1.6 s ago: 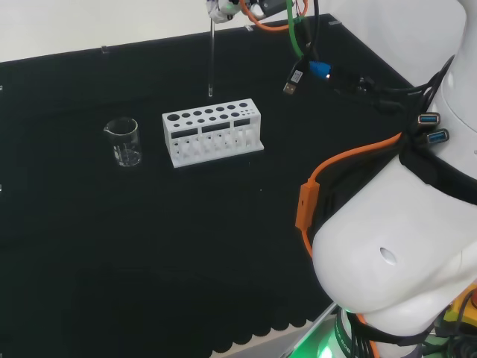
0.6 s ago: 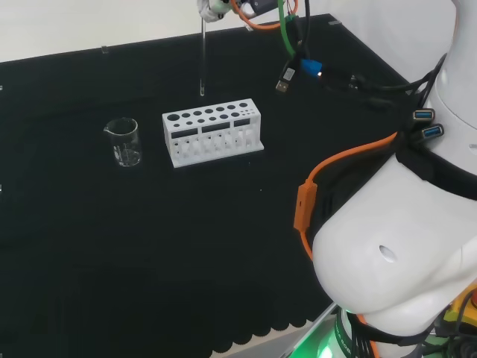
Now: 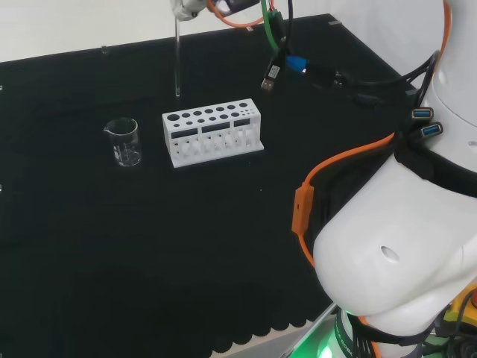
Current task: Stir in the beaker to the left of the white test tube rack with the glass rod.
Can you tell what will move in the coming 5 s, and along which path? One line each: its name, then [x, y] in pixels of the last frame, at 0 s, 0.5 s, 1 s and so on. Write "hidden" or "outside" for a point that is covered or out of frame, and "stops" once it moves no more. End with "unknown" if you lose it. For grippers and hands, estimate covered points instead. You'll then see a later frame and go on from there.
glass rod: [177, 42] [157, 45] [137, 47] [117, 47] [105, 52] [105, 57] [107, 60] [111, 71] [115, 83] [116, 95] [116, 107]
robot's hand: [178, 11] [155, 15] [137, 15] [115, 10] [101, 18] [101, 22] [103, 25] [110, 40] [113, 52] [115, 64] [114, 80]

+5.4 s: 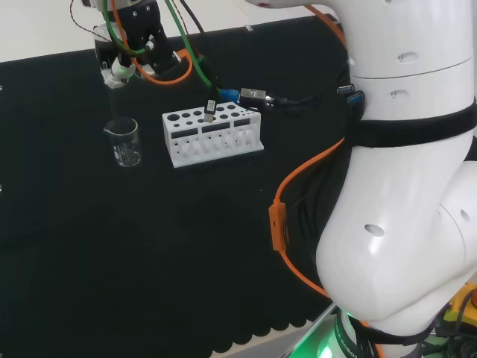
glass rod: [113, 107] [122, 101] [128, 102] [121, 113] [112, 115] [116, 108] [127, 105] [122, 110] [112, 111] [109, 110] [111, 106]
robot's hand: [111, 79] [119, 72] [125, 74] [120, 85] [109, 88] [115, 80] [128, 76] [120, 83] [106, 87] [102, 80] [103, 76]

